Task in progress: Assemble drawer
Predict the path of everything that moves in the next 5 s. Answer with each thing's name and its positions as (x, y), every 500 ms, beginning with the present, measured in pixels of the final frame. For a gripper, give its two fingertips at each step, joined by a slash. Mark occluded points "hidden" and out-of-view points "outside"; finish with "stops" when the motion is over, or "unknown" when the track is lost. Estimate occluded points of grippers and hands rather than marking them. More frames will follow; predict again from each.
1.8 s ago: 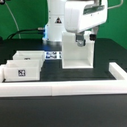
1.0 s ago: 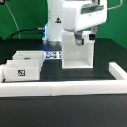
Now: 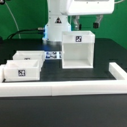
white drawer housing: (78, 50) (78, 50) (78, 50) (78, 50) (79, 50) (78, 50) (79, 54) (85, 59) (89, 63) (89, 63) (89, 62)
gripper: (80, 29)/(95, 28) (80, 30)/(97, 30) (84, 36)/(101, 36) (89, 38)/(95, 38) (91, 38)/(92, 38) (91, 38)/(92, 38) (93, 42)/(94, 41) (98, 46)/(100, 45) (105, 49)/(106, 49) (107, 48)/(108, 48) (109, 47)/(110, 47)

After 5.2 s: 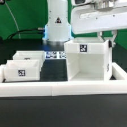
white drawer housing: (89, 61) (91, 60) (95, 60) (99, 61) (103, 61) (105, 62) (105, 63) stops
gripper: (108, 47)/(109, 47) (107, 48)/(108, 48) (109, 47)/(110, 47) (108, 47)/(109, 48) (112, 49)/(112, 49) (114, 51)/(115, 51) (113, 51)/(116, 52) (111, 51)/(120, 53) (98, 39)/(114, 38) (94, 36)/(112, 34) (75, 37)/(98, 33)

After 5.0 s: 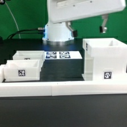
white drawer with knob: (22, 70) (22, 70) (22, 70) (22, 70) (22, 70) (22, 70) (22, 70) (22, 70) (23, 70) (24, 70) (25, 70)
gripper: (75, 37)/(98, 33) (63, 39)/(86, 35) (46, 44)/(68, 42) (36, 47)/(57, 46) (32, 50)/(53, 48) (28, 60)/(49, 59) (30, 68)/(49, 66) (30, 71)/(49, 70) (34, 71)/(45, 70) (39, 70)/(40, 70) (39, 70)/(40, 70)

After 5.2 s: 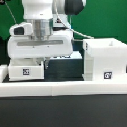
white drawer with knob: (26, 69) (40, 65) (44, 65) (47, 67) (51, 69) (57, 71) (61, 72) (65, 72) (70, 73) (73, 74) (75, 74)
gripper: (42, 69)/(43, 69) (53, 64)/(55, 64) (56, 64)/(57, 64) (55, 65)/(56, 65) (52, 66)/(53, 65) (53, 68)/(53, 67) (54, 68)/(54, 68) (60, 70)/(60, 70) (62, 70)/(62, 70) (65, 71)/(65, 71) (66, 72)/(66, 71)

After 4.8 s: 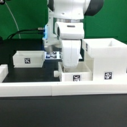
white drawer with knob: (75, 74) (76, 74) (77, 75) (79, 75) (80, 75) (80, 75) (81, 75) (80, 75) stops
gripper: (65, 72)/(65, 71) (67, 72)/(67, 72) (67, 72)/(67, 72) (71, 72)/(71, 72) (71, 72)/(70, 72) (71, 72)/(71, 72) (72, 72)/(72, 72) (71, 72)/(71, 72) (74, 72)/(72, 66) (66, 62)/(65, 58) (59, 63)/(58, 58)

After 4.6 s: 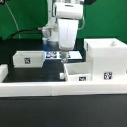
white drawer with knob: (80, 75) (80, 75) (80, 75) (81, 75) (84, 74) (84, 75) (84, 74) (85, 74) (86, 74) stops
gripper: (64, 62)/(63, 57) (53, 65)/(52, 60) (42, 70)/(40, 64) (52, 76)/(49, 69) (60, 77)/(60, 69) (60, 77)/(61, 69) (60, 77)/(60, 69) (68, 78)/(66, 69) (68, 77)/(68, 69) (63, 76)/(63, 68) (56, 76)/(56, 68)

